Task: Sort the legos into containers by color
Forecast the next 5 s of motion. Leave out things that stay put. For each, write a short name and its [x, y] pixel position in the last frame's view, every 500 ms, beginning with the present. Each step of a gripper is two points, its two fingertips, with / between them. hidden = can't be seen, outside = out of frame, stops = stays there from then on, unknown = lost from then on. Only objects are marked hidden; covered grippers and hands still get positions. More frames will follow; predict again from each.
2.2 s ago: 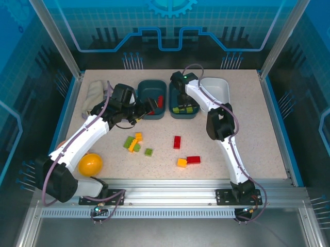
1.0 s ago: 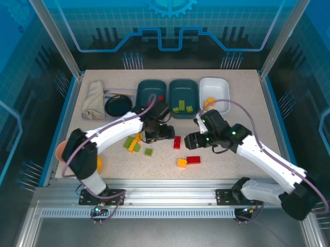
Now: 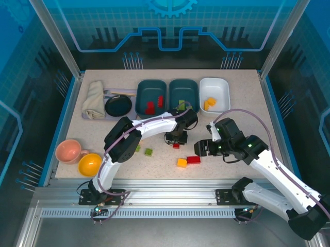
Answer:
red rectangular lego brick: [176, 143] [168, 124] [160, 106] [157, 106] [157, 109] [159, 110] [159, 110] [159, 110] [159, 110] hidden [159, 110]
robot's left gripper: [173, 143]/[179, 144] [163, 124]/[169, 124] [156, 99]/[161, 98] [155, 108]/[160, 108] [153, 111]/[161, 111] [147, 105]/[157, 103] [119, 136]/[130, 129] [105, 151]/[116, 140] [105, 153]/[115, 143] [116, 150]/[126, 140] [153, 131]/[165, 126]
robot's right gripper: [196, 149]/[209, 148] [192, 144]/[205, 142] [175, 120]/[187, 120] [172, 115]/[183, 117] [172, 117]/[183, 118] [173, 118]/[184, 119] [153, 152]/[164, 145] [134, 140]/[146, 137] [137, 139]/[145, 137] [146, 131]/[151, 130] [210, 98]/[216, 100]

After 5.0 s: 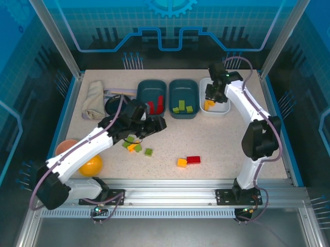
robot's left gripper: [152, 131]/[165, 126] [163, 122]/[175, 117] [164, 118]/[177, 113] [168, 116]/[181, 112] [180, 134]/[192, 139] [189, 152]/[197, 164] [188, 155]/[194, 165] [189, 154]/[192, 158] [165, 107]/[171, 109] [145, 97]/[151, 97] [142, 97]/[148, 96]
robot's right gripper: [210, 98]/[215, 99] [216, 106]/[221, 107] [215, 107]/[220, 109] [213, 104]/[221, 107] [208, 109]/[220, 112] [219, 141]/[235, 144] [218, 142]/[233, 146] [215, 140]/[230, 143] [192, 121]/[204, 124] [169, 91]/[179, 97] [168, 90]/[178, 96]

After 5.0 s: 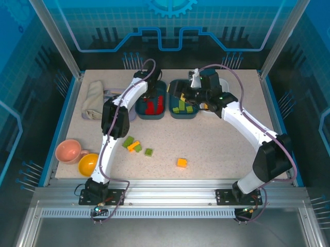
orange square lego brick: [182, 163] [182, 163] [182, 163] [182, 163] [183, 162] [184, 161] hidden hidden [213, 94] stops
robot's left gripper: [142, 97]/[148, 97] [142, 99]/[152, 99] [144, 89]/[158, 85] [134, 144]/[148, 140] [131, 151]/[146, 147] [134, 149]/[147, 145] [158, 112]/[171, 106] [173, 96]/[186, 90] [174, 97]/[186, 91] [158, 100]/[172, 94] [130, 121]/[144, 113]
robot's right gripper: [168, 90]/[178, 96] [171, 96]/[182, 101] [177, 131]/[191, 129] [178, 163]/[193, 160] [177, 164]/[188, 165] [179, 154]/[187, 154] [198, 105]/[205, 107] [208, 90]/[215, 92] [209, 95]/[215, 97] [208, 80]/[218, 84] [179, 92]/[191, 91]

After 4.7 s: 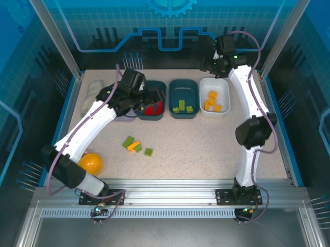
green square lego brick: [148, 152] hidden hidden hidden hidden hidden hidden [182, 97] hidden hidden [182, 97]
robot's left gripper: [146, 105]/[161, 97] [122, 133]/[136, 125] [110, 156]/[124, 146] [108, 159]/[121, 148] [111, 157]/[124, 146] [134, 133]/[146, 124] [151, 110]/[162, 102] [151, 108]/[163, 100] [135, 117]/[149, 108] [118, 137]/[131, 127] [109, 149]/[122, 137]
robot's right gripper: [203, 68]/[214, 71] [168, 117]/[179, 113] [148, 157]/[156, 145] [146, 156]/[152, 147] [150, 152]/[153, 148] [170, 106]/[175, 104] [177, 96]/[181, 96] [176, 96]/[186, 97] [170, 81]/[182, 81] [158, 108]/[170, 104] [140, 136]/[152, 127]

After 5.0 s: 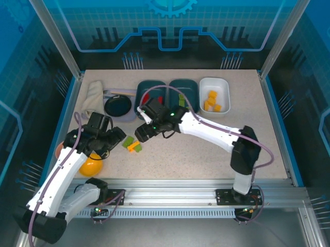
long orange lego brick: [134, 146] [134, 146] hidden hidden hidden hidden hidden hidden hidden [220, 99] [220, 99]
robot's left gripper: [109, 149]/[122, 137] [99, 158]/[110, 144] [96, 161]/[108, 147] [99, 158]/[111, 145] [131, 134]/[144, 125] [155, 115]/[167, 107] [162, 112]/[175, 105] [177, 101]/[190, 95] [178, 102]/[191, 96] [162, 104]/[176, 98] [110, 135]/[124, 125]
robot's right gripper: [140, 136]/[153, 127] [124, 152]/[138, 139] [129, 151]/[140, 142] [132, 147]/[141, 140] [175, 98]/[187, 97] [207, 85]/[216, 91] [215, 88]/[218, 97] [220, 93]/[221, 102] [219, 92]/[221, 103] [213, 78]/[219, 91] [146, 123]/[161, 118]

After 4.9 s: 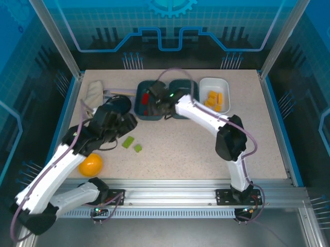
green rectangular lego brick: [128, 142] [128, 142] [129, 142] [129, 141] [151, 139] [172, 138] [175, 139] [175, 139] [175, 139] [179, 133] [183, 127]
robot's left gripper: [119, 129]/[133, 120] [95, 145]/[110, 134] [94, 148]/[108, 137] [94, 148]/[108, 137] [99, 147]/[113, 136] [125, 139]/[138, 132] [137, 136]/[150, 130] [137, 135]/[150, 129] [138, 138]/[151, 132] [136, 144]/[148, 137] [143, 132]/[155, 125]
robot's right gripper: [152, 111]/[168, 109] [131, 136]/[145, 132] [128, 140]/[143, 139] [125, 141]/[138, 140] [147, 139]/[156, 138] [175, 138]/[186, 138] [171, 135]/[185, 140] [173, 136]/[182, 142] [174, 138]/[181, 143] [175, 139]/[179, 142] [183, 116]/[188, 117]

